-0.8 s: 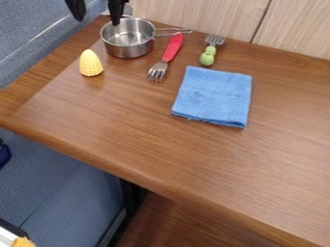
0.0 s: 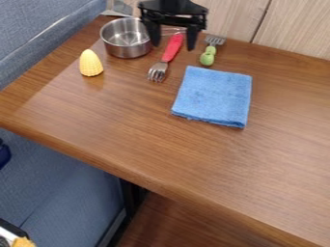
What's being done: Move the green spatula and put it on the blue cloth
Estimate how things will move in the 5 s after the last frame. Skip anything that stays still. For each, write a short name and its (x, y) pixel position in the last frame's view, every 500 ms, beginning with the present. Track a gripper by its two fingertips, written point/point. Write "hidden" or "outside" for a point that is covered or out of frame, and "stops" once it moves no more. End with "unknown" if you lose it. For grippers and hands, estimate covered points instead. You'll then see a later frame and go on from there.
green-handled spatula: (211, 50) (211, 50) (213, 46) (217, 36) (220, 26) (208, 25) (185, 31) (170, 42) (191, 74) (206, 91) (208, 92)
black robot gripper: (156, 46)/(190, 51) (177, 58)/(210, 63) (192, 61)/(223, 66) (199, 50)/(225, 55) (206, 40)/(227, 44) (194, 40)/(214, 44) (170, 47)/(190, 51) (154, 57)/(175, 63) (176, 89)/(196, 96) (191, 105)/(210, 113) (185, 103)/(219, 116)

